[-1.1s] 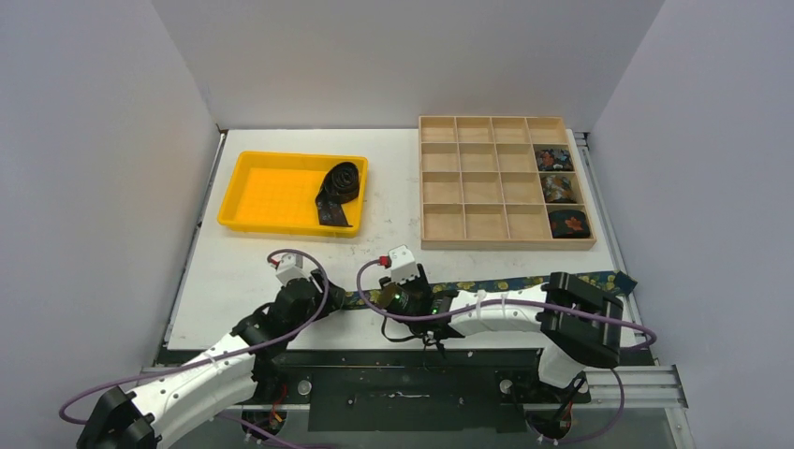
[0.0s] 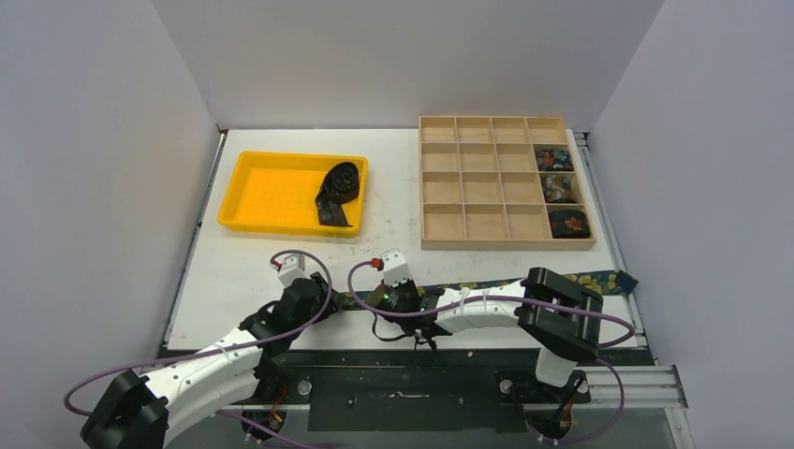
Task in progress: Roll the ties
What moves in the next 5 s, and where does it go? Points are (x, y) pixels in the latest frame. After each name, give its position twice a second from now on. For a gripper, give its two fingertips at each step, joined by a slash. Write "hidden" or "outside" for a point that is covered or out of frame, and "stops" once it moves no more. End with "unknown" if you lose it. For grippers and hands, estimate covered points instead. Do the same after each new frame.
robot's left gripper: (331, 301)/(341, 296) (330, 299)/(343, 293) (347, 299)/(356, 295) (335, 302)/(342, 298) (354, 307)/(354, 307) (343, 308)/(343, 308) (343, 306)/(343, 306) (339, 307)/(340, 306) (328, 310)/(339, 303) (341, 309)/(344, 307) (340, 306)/(340, 306)
robot's right gripper: (397, 297)/(398, 297) (399, 303)/(399, 302) (398, 305)/(399, 305) (399, 308)/(400, 308) (399, 308)/(400, 308) (400, 309)/(401, 309) (389, 295)/(390, 294) (377, 311)/(378, 310) (382, 305)/(383, 305) (382, 305)/(383, 305) (380, 297)/(387, 294)

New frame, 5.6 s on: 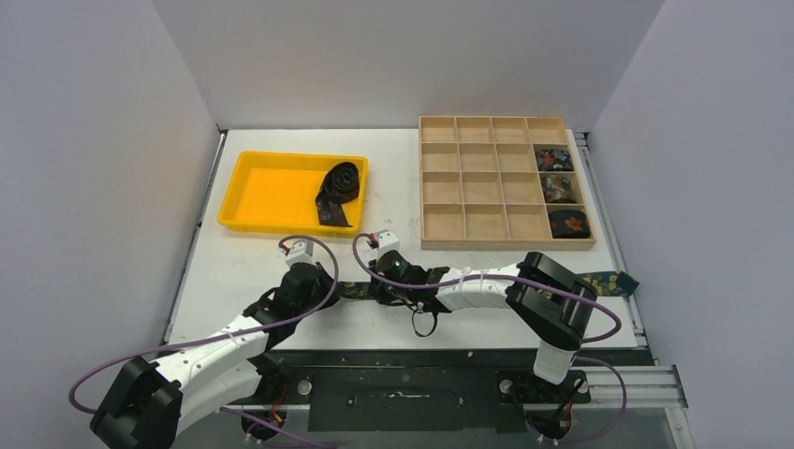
blue tie with yellow flowers: (499, 287) (497, 285) (486, 287) (482, 288) (481, 289) (490, 289) (499, 289) (493, 289) (484, 289) (478, 289) (478, 289)
robot's left gripper: (343, 286)/(343, 286) (343, 283)/(343, 283) (343, 277)/(343, 277) (342, 275)/(342, 275) (336, 276)/(336, 276) (358, 282)/(358, 282) (368, 287)/(368, 287) (362, 283)/(381, 285) (327, 280)/(352, 276) (319, 283)/(331, 275) (324, 285)/(334, 277)
robot's right gripper: (371, 288)/(371, 288) (368, 288)/(369, 288) (346, 289)/(346, 289) (337, 290)/(337, 290) (349, 283)/(349, 283) (408, 279)/(408, 279) (426, 285)/(426, 285) (424, 287)/(431, 286) (395, 277)/(400, 276) (356, 281)/(357, 281) (357, 283)/(357, 283)

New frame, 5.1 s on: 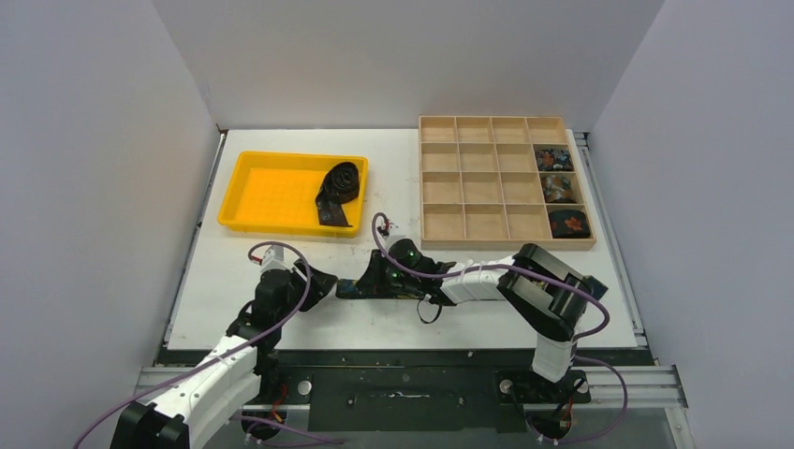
robot's left gripper: (325, 286)/(336, 278) (332, 290)/(344, 282) (339, 288)/(348, 282) (348, 288)/(349, 288) (345, 288)/(346, 288) (345, 289)/(346, 289) (344, 289)/(344, 289) (343, 290)/(344, 290) (343, 287)/(343, 286) (340, 280)/(340, 280) (333, 282)/(333, 282)

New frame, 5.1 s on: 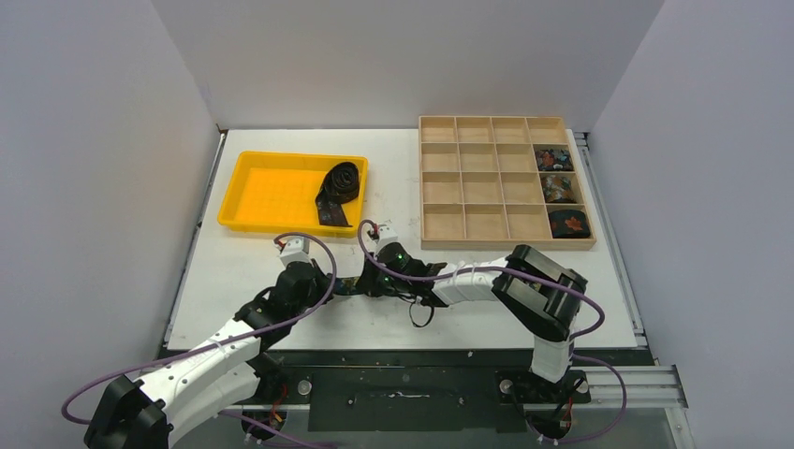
blue tie with yellow flowers: (466, 284) (463, 282) (463, 280) (468, 279) (478, 278) (492, 278) (494, 278) (487, 278) (480, 278) stops
robot's left gripper: (333, 282)/(333, 282) (335, 282)/(335, 282) (344, 282)/(345, 282) (348, 275)/(348, 275) (351, 274)/(352, 274) (370, 278)/(371, 278) (372, 275)/(391, 281) (370, 269)/(388, 272) (374, 265)/(374, 265) (386, 274)/(386, 274) (386, 266)/(388, 266)
robot's right gripper: (357, 284)/(357, 284) (349, 288)/(350, 288) (337, 289)/(337, 289) (351, 289)/(352, 289) (381, 286)/(381, 286) (421, 290)/(421, 290) (425, 287)/(426, 287) stops

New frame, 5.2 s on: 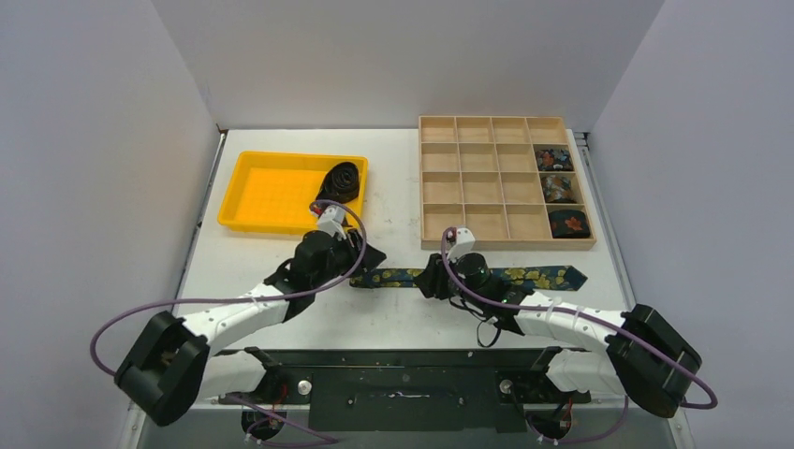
blue tie with yellow flowers: (474, 278) (471, 278) (469, 278) (466, 278) (465, 278) (465, 278) (465, 278) (465, 278) (464, 278) (464, 292) (464, 321)
robot's left gripper: (377, 256)/(385, 255) (320, 275)/(340, 262) (322, 280)/(341, 267) (326, 281)/(344, 268) (331, 284)/(347, 272) (340, 283)/(354, 274) (350, 281)/(359, 276) (355, 282)/(356, 281) (359, 287)/(360, 287) (363, 294)/(364, 293) (360, 303)/(361, 303)
robot's right gripper: (415, 278)/(425, 276) (376, 275)/(389, 276) (368, 273)/(379, 275) (366, 275)/(369, 275) (364, 277)/(365, 277) (368, 277)/(369, 277) (368, 278)/(369, 278) (368, 278)/(369, 278) (390, 256)/(399, 256) (435, 274)/(439, 274) (440, 309)/(445, 309)

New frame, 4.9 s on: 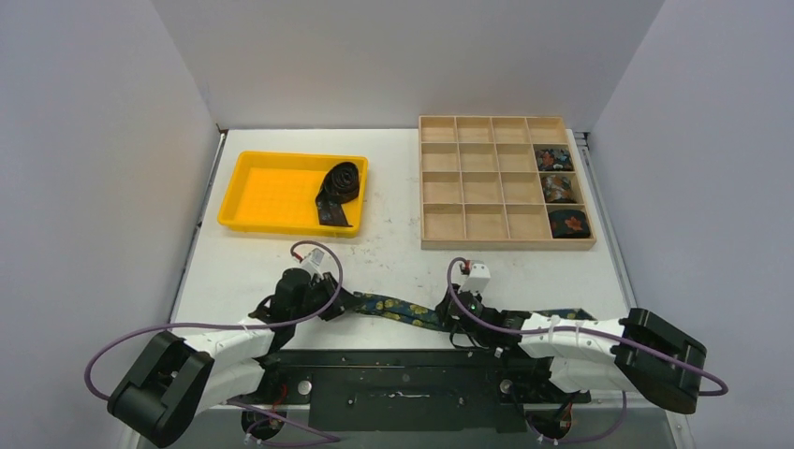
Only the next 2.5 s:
blue tie with yellow flowers: (465, 321) (460, 322) (457, 319) (454, 315) (453, 310) (452, 303)
robot's left gripper: (362, 303)/(362, 302) (349, 300)/(350, 300) (335, 290)/(336, 289) (321, 285)/(322, 285) stops
robot's right gripper: (438, 307)/(442, 307) (452, 298)/(461, 298) (442, 288)/(452, 288) (442, 288)/(452, 287) (430, 311)/(436, 310) (439, 314)/(444, 314)

